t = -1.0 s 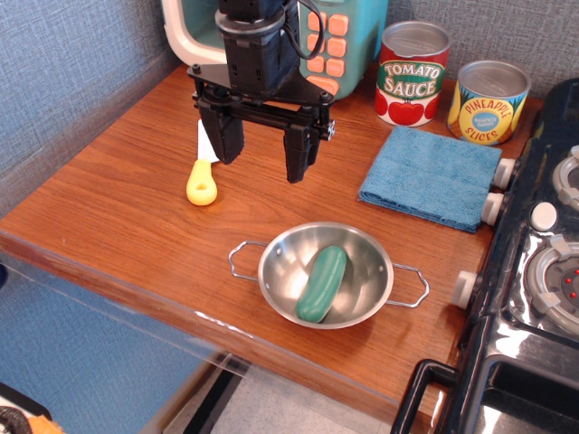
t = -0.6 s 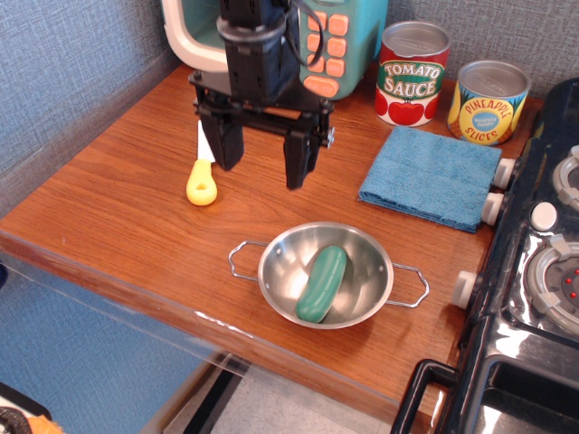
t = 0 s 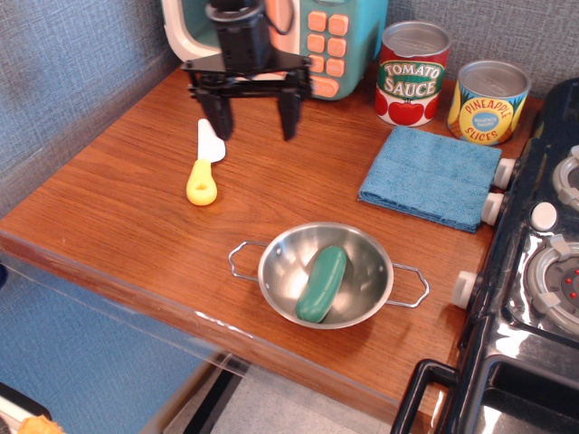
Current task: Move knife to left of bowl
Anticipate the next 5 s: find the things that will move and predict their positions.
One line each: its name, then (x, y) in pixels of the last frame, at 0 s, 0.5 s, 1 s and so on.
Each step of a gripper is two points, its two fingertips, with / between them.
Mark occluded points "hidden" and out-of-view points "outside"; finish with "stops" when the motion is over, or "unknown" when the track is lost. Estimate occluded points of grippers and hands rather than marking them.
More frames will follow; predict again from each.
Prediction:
toy knife with yellow handle: (205, 164) (205, 164) (205, 164) (205, 164) (204, 165) (204, 167) (208, 170) (204, 169) (194, 165) (168, 220) (169, 229)
black robot gripper: (223, 139)/(289, 139) (182, 150)/(244, 149) (172, 181)/(235, 179) (171, 187)/(232, 185) (170, 192)/(231, 189) (173, 195)/(229, 192) (185, 195)/(228, 193) (178, 192)/(215, 193) (159, 187)/(195, 193) (130, 245)/(167, 254) (131, 251)/(176, 264)

